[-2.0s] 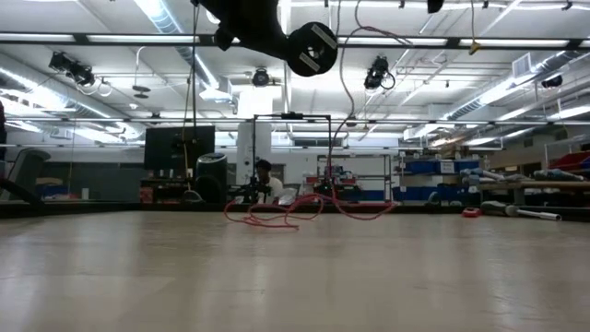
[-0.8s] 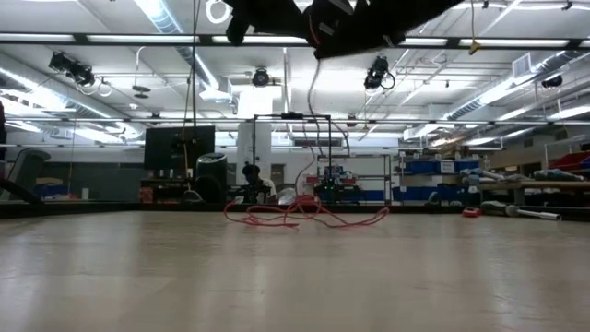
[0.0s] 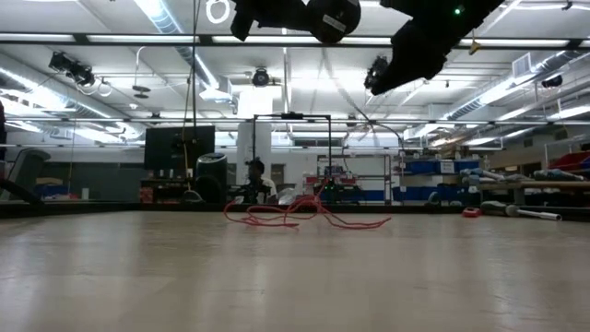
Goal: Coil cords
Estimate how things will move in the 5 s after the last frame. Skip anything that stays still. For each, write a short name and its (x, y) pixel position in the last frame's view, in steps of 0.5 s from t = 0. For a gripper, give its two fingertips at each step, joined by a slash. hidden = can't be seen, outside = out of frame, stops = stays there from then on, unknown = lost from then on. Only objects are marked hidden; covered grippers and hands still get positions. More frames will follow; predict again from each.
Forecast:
red cord: (320, 192) (313, 195) (308, 193) (291, 191) (291, 191) (291, 191) (291, 190) (290, 190) (289, 189) (290, 189) (296, 193)
robot's right gripper: (373, 92)/(375, 91) (373, 134)/(372, 134) (365, 126)/(362, 129) (360, 106)/(356, 111) (340, 125)/(336, 130) (322, 106)/(318, 114) (314, 71)/(311, 81) (310, 72)/(309, 82) (308, 76)/(308, 83) (309, 90)/(309, 90) (339, 125)/(339, 125)

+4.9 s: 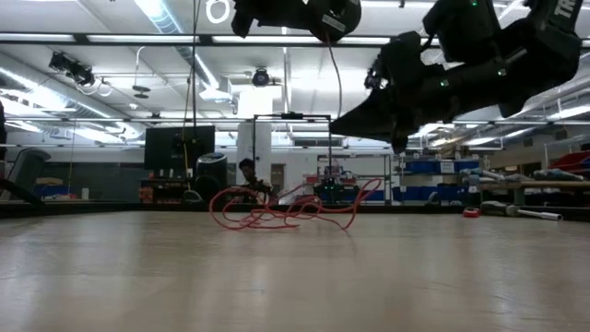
red cord: (295, 194) (299, 190) (298, 187) (288, 186) stops
black spool: (334, 15) (319, 37) (314, 44) (324, 30) (329, 20) (332, 15) (340, 6) (347, 3) (353, 3) stops
robot's left gripper: (317, 25)/(317, 25) (300, 54)/(301, 54) (295, 53)/(295, 53) (307, 40)/(307, 40) (314, 28)/(314, 28) (315, 28)/(315, 27) (323, 13)/(323, 13) (343, 10)/(343, 10) (345, 2)/(345, 2) stops
robot's right gripper: (330, 130)/(330, 130) (366, 88)/(366, 88) (344, 2)/(344, 2) (299, 23)/(299, 23) (326, 73)/(327, 73) (345, 111)/(347, 111) (329, 85)/(329, 91) (297, 68)/(299, 74) (300, 93)/(302, 98) (303, 111)/(306, 118) (302, 109)/(306, 119)

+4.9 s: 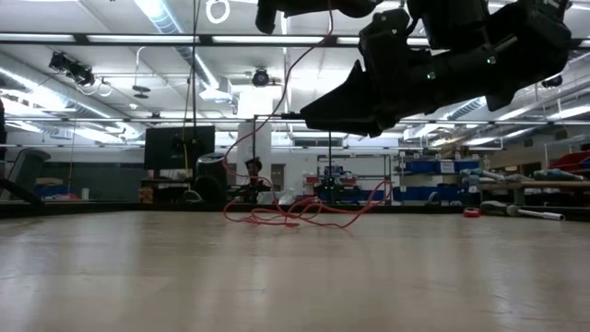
red cord: (288, 184) (289, 183) (289, 183) (289, 183) (290, 185) (307, 191) (315, 195) (311, 195) (312, 193) stops
black spool: (354, 2) (355, 1) (355, 1) (356, 1) (354, 1) (328, 17) (318, 34) (328, 47) (327, 30) (326, 12) (327, 1)
robot's left gripper: (345, 2)/(345, 2) outside outside outside outside (314, 7)/(314, 7) (287, 55)/(287, 55) (312, 59)/(312, 59) (322, 36)/(322, 36) (316, 1)/(316, 1) outside
robot's right gripper: (303, 115)/(307, 124) (299, 73)/(304, 86) (299, 50)/(304, 65) (301, 48)/(303, 57) (302, 73)/(302, 74) (338, 93)/(338, 93) (351, 41)/(351, 42) (306, 28)/(307, 28) (313, 45)/(317, 47) (328, 55)/(331, 58) (324, 56)/(327, 60)

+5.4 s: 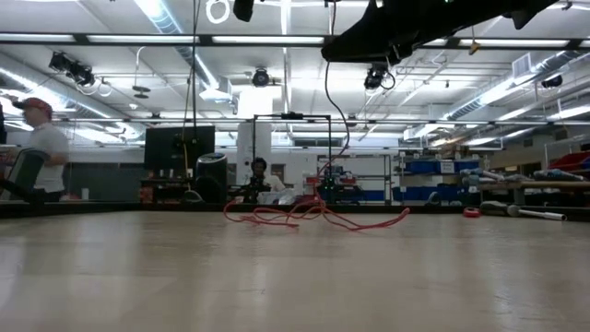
black spool: (330, 0) (324, 17) (318, 35) (316, 50) (331, 49) (338, 27) (337, 13) (336, 7) (335, 4) stops
robot's left gripper: outside outside (304, 17)/(304, 17) (297, 65)/(297, 65) (315, 59)/(315, 59) (324, 38)/(324, 38) (320, 25)/(320, 25) (318, 14)/(318, 14) (319, 9)/(320, 9) (321, 3)/(321, 2) (321, 1)/(321, 1)
robot's right gripper: (323, 54)/(326, 57) (322, 80)/(323, 80) (355, 69)/(355, 69) (347, 23)/(347, 24) (319, 30)/(319, 30) (312, 53)/(313, 55) (331, 27)/(333, 31) (344, 71)/(345, 73) (344, 77)/(344, 83) (342, 67)/(341, 74) (339, 48)/(337, 57)

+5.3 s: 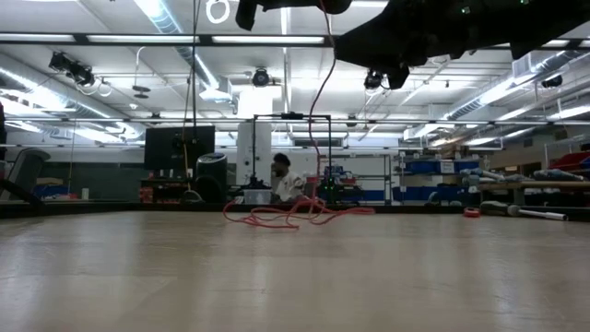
red cord: (306, 188) (306, 186) (305, 184) (305, 188) (306, 189) (307, 190) (316, 191) (323, 183) (313, 167) (299, 164) (298, 169)
black spool: (330, 2) (331, 1) (332, 0) (331, 0) (331, 0) (331, 0) (330, 7) (322, 28) (316, 52) (325, 53) (336, 44)
robot's left gripper: outside outside outside outside outside outside outside (302, 47)/(302, 46) (298, 66)/(298, 66) (307, 67)/(307, 67) (320, 55)/(320, 55)
robot's right gripper: (336, 45)/(335, 54) (332, 31)/(332, 39) (332, 35)/(332, 43) (311, 73)/(312, 80) (315, 87)/(315, 90) (317, 95)/(318, 96) (325, 123)/(325, 123) (373, 86)/(373, 86) (363, 23)/(363, 23) (319, 3)/(319, 3) (303, 41)/(303, 41)

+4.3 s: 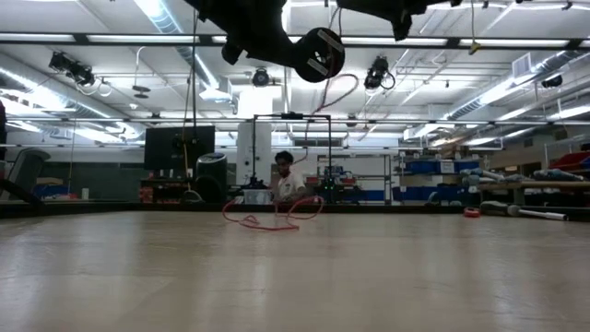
red cord: (303, 161) (293, 168) (304, 171) (300, 167) (295, 164) (291, 161) (290, 159) (293, 162) (304, 168) (310, 172) (305, 180)
black spool: (319, 54) (334, 51) (338, 35) (339, 24) (340, 13) (341, 5) (341, 4) (342, 3) (340, 9) (333, 23) (325, 37)
robot's left gripper: (302, 65)/(302, 65) (317, 62)/(317, 62) (324, 48)/(324, 48) (322, 30)/(322, 30) (326, 17)/(326, 17) (326, 14)/(327, 14) (327, 10)/(327, 10) (328, 9)/(328, 8) (330, 7)/(331, 7) (307, 47)/(307, 47) (308, 50)/(308, 50)
robot's right gripper: (338, 1)/(338, 1) (301, 30)/(301, 30) (309, 48)/(310, 48) (321, 47)/(323, 48) (328, 72)/(330, 74) (329, 88)/(330, 92) (325, 81)/(325, 86) (321, 79)/(321, 80) (336, 116)/(336, 116) (376, 68)/(376, 68) (359, 6)/(359, 6)

